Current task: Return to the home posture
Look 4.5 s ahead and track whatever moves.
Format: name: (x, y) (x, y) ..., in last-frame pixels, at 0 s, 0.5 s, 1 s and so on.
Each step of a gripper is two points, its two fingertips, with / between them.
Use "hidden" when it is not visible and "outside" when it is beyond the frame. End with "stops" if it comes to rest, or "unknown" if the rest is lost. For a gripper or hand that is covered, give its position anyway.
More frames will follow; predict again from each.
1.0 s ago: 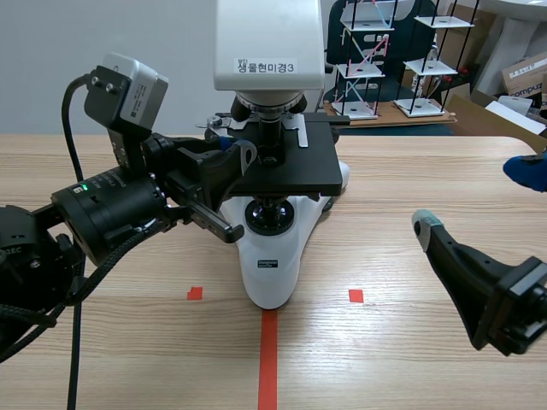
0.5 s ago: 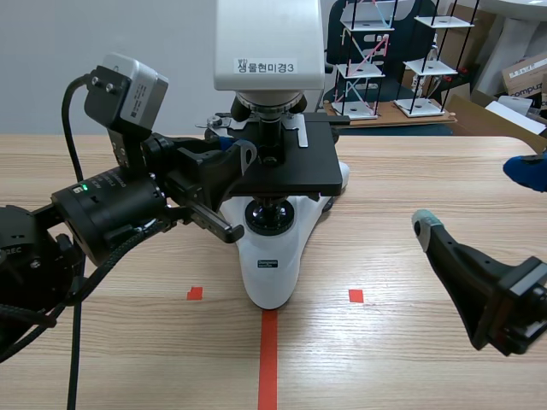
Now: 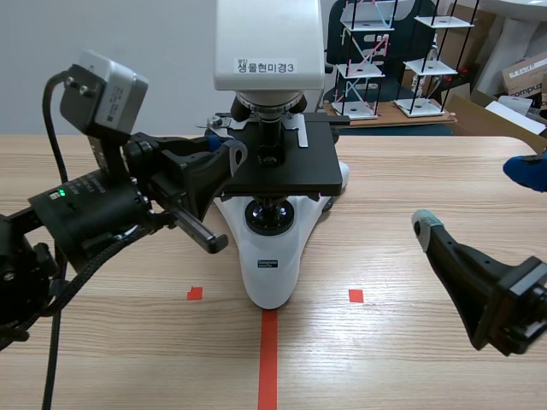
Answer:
robot's left gripper: (243, 154)/(243, 154) (212, 217)/(212, 217) (110, 262)/(111, 263) (28, 196)/(73, 242) (20, 189)/(81, 251) (22, 196)/(83, 257) stops

